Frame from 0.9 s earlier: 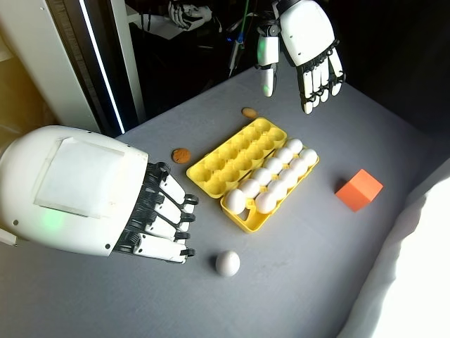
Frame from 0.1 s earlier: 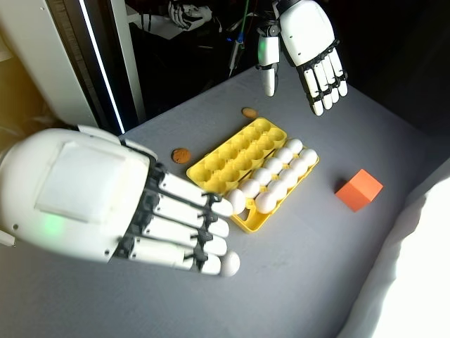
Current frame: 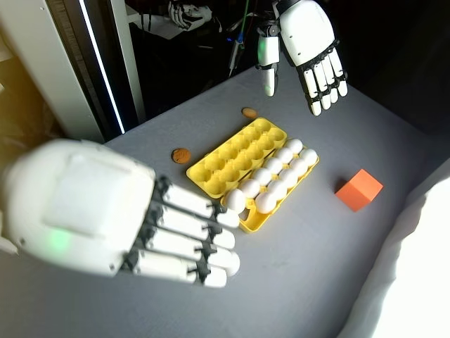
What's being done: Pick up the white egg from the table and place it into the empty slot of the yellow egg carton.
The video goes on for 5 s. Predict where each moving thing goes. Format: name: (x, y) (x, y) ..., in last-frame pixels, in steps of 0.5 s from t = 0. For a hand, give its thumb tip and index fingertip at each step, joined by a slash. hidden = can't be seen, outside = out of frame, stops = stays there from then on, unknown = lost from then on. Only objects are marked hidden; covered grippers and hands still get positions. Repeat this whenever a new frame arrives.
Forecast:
left robot hand: (152, 178)/(237, 221) (176, 215)/(259, 255) (200, 246)/(261, 279) (212, 251)/(258, 278) (214, 251)/(248, 270) (216, 253)/(241, 266) (223, 250)/(250, 261) (232, 223)/(256, 226) (239, 203)/(262, 201) (242, 206)/(265, 203) (238, 208)/(266, 205)

